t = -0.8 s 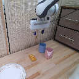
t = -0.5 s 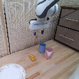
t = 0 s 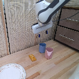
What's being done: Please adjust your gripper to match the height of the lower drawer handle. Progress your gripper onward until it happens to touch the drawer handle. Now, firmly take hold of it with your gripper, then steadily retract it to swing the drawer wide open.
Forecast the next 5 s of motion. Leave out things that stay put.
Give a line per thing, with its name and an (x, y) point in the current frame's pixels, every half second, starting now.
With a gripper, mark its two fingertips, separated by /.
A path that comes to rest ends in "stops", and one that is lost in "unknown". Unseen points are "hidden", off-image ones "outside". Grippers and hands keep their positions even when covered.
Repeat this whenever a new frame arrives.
gripper: (46, 33)/(40, 36) (50, 33)/(44, 36) (53, 33)/(47, 38) (56, 34)/(52, 39) (59, 34)/(56, 40) (61, 33)/(58, 39) (66, 33)/(63, 39) (70, 33)/(67, 39) (71, 36)/(69, 42) (70, 37)/(69, 41) (70, 38)/(70, 39)

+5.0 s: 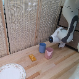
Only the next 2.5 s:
brown fabric drawer with metal handle: (69, 38) (68, 38) (66, 39) (65, 40) (63, 41) (62, 42)
gripper: (70, 38)/(70, 39) (68, 39)/(67, 40) (66, 39)/(65, 40) (64, 40)/(63, 41) (61, 41)/(60, 42) (60, 42)/(58, 44)

